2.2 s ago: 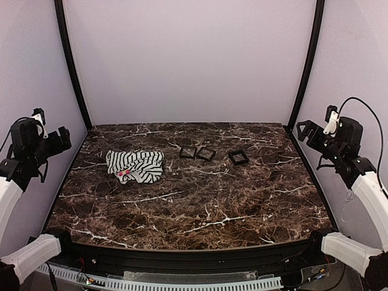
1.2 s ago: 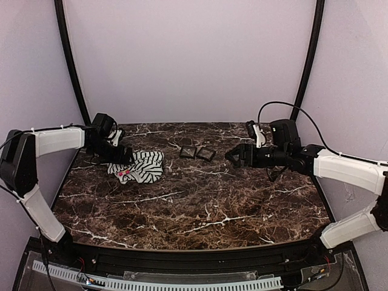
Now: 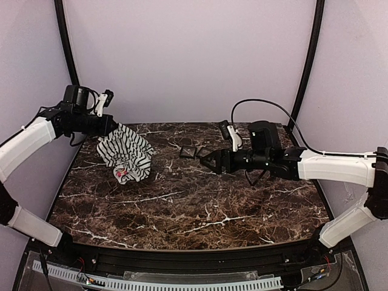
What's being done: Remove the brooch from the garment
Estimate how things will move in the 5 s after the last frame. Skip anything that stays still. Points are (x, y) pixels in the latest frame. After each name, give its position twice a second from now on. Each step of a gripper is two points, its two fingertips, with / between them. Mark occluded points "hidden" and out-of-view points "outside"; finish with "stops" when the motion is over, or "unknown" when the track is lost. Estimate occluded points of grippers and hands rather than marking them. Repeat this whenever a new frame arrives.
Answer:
black and white striped garment: (126, 153) (124, 156) (121, 156) (126, 161) (142, 175) (157, 189) (164, 195) (164, 195) (164, 195) (164, 194) (163, 190)
pink flower brooch: (121, 173) hidden hidden hidden hidden (147, 241) (147, 241) (147, 241) (147, 241) (147, 241) (152, 236)
left gripper: (118, 125)/(118, 127) (116, 115)/(116, 116) (113, 111)/(113, 113) (113, 114)/(113, 116) (117, 129)/(117, 132) (122, 145)/(121, 148) (123, 156)/(123, 160) (130, 173)/(130, 178) (130, 173)/(131, 177) (128, 174)/(129, 177) (123, 170)/(123, 172)
right gripper: (199, 161)/(202, 158) (159, 168)/(162, 165) (144, 174)/(146, 171) (142, 178)/(144, 176) (161, 181)/(164, 177) (180, 183)/(183, 179) (194, 196)/(197, 191) (197, 221)/(199, 214) (196, 224)/(198, 218) (199, 224)/(200, 220) (204, 216)/(205, 213)

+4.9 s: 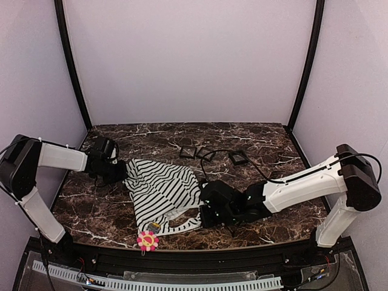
black and white striped garment: (163, 193) (159, 166) (180, 163) (173, 190) (172, 193) (172, 193) (171, 192) (172, 178) (172, 167) (163, 212) (160, 230)
pink flower brooch: (147, 241) (188, 201) (215, 201) (212, 209) (212, 208) (212, 208) (212, 208) (216, 193) (222, 174) (216, 211) (208, 226)
round badge brooch with white back: (154, 228) (187, 179) hidden hidden hidden hidden hidden (210, 175) (216, 157) (209, 188) (203, 207)
left gripper: (127, 175)/(127, 176) (89, 132)/(89, 134) (96, 133)/(96, 135) (110, 161)/(110, 163) (112, 163)/(112, 165) (112, 162)/(112, 164) (111, 161)/(111, 163) (103, 145)/(103, 147) (92, 125)/(92, 127) (96, 148)/(96, 149) (106, 148)/(105, 152)
right gripper: (201, 223)/(202, 221) (230, 155)/(230, 153) (259, 135)/(259, 133) (237, 171)/(238, 167) (228, 186)/(230, 181) (227, 186)/(228, 182) (227, 178)/(228, 176) (239, 150)/(239, 147) (253, 127)/(253, 125) (241, 150)/(241, 148) (229, 166)/(231, 162)

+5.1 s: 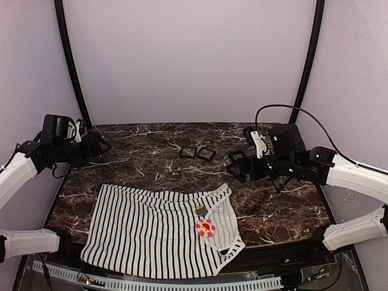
pink flower brooch: (205, 228) (205, 228) (205, 228) (205, 228) (206, 226) (207, 223) (207, 217) (209, 214) (209, 214) (210, 213) (210, 210)
round badge brooch with white back: (201, 211) (201, 211) (201, 211) hidden hidden hidden hidden (207, 188) (208, 188) (209, 187) (210, 185)
left gripper: (110, 145)/(109, 150) (164, 154)/(163, 157) (189, 164)/(187, 167) (190, 170)/(187, 175) (190, 168)/(188, 172) (191, 165)/(190, 169) (204, 182)/(201, 186) (205, 193)/(203, 196) stops
right gripper: (226, 170)/(229, 165) (211, 205)/(214, 200) (201, 215)/(203, 209) (194, 217)/(196, 211) (197, 208)/(198, 205) (202, 197)/(203, 195) (204, 191)/(205, 189) (208, 188)/(208, 186) (209, 187)/(210, 185) (211, 187)/(211, 185) (213, 183)/(213, 181)

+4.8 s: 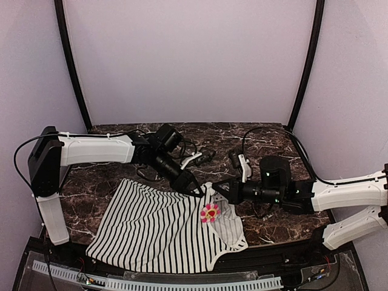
black and white striped garment: (166, 230) (167, 229) (168, 229) (168, 230) (168, 230) (169, 230) (174, 227) (176, 222) (176, 219) (175, 215) (175, 215)
pink flower brooch: (210, 213) (210, 207) (207, 207) (207, 211) (208, 215) (209, 214) (216, 202) (214, 190) (214, 185) (213, 178) (212, 178)
round badge brooch with white back: (209, 187) (211, 181) (209, 185) (212, 191) (214, 196) (215, 194) (213, 176) (207, 164) (204, 157) (204, 151) (202, 151)
left gripper: (204, 195)/(202, 196) (206, 193)/(204, 195) (203, 194)/(202, 196) (205, 200)/(204, 202) (206, 204)/(204, 206) (207, 203)/(206, 205) (212, 191)/(211, 193) (208, 177)/(206, 179) (206, 172)/(205, 174) (203, 164)/(202, 166) (202, 161)/(201, 164)
right gripper: (212, 186)/(212, 184) (214, 180)/(215, 178) (216, 186)/(217, 183) (215, 192)/(216, 189) (210, 191)/(211, 188) (212, 187)/(213, 185) (212, 172)/(214, 168) (206, 160)/(208, 156) (204, 153)/(206, 149) (206, 146)/(208, 143) (204, 147)/(206, 144)

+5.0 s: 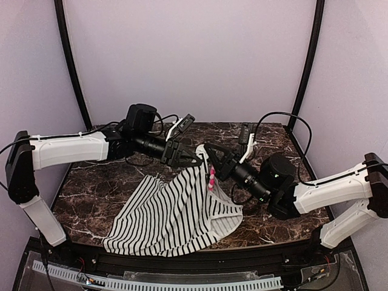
pink flower brooch: (212, 178) (211, 179) (209, 182) (210, 196) stops
round badge brooch with white back: (202, 151) (202, 151) (203, 157) (205, 176) (205, 175) (205, 175) (205, 175) (204, 175) (206, 176) stops
left gripper: (202, 161)/(201, 164) (201, 162)/(200, 164) (200, 167)/(199, 169) (202, 182)/(201, 184) stops
right gripper: (204, 147)/(206, 144) (204, 149)/(206, 146) (206, 160)/(207, 157) (208, 174)/(209, 171) (206, 176)/(207, 173) (204, 178)/(205, 175) (205, 176)/(205, 174) (203, 176)/(204, 173) (208, 174)/(209, 172) (209, 176)/(209, 173) (211, 178)/(212, 175)

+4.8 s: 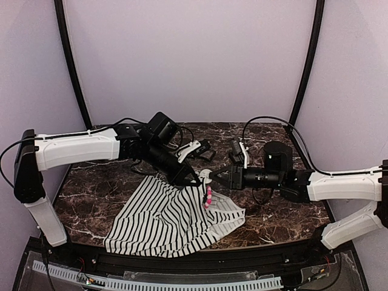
round badge brooch with white back: (206, 176) (210, 179) (215, 178) (212, 176) (209, 174) (209, 174) stops
left gripper: (201, 183)/(199, 185) (200, 181)/(198, 183) (202, 179)/(200, 182) (205, 176)/(203, 180) (205, 174)/(203, 178) stops
right gripper: (209, 176)/(210, 174) (214, 179)/(214, 177) (218, 179)/(219, 178) (216, 177)/(216, 175) (213, 176)/(213, 173) (212, 176)/(212, 174) (210, 177)/(211, 175) (207, 177)/(208, 175) stops

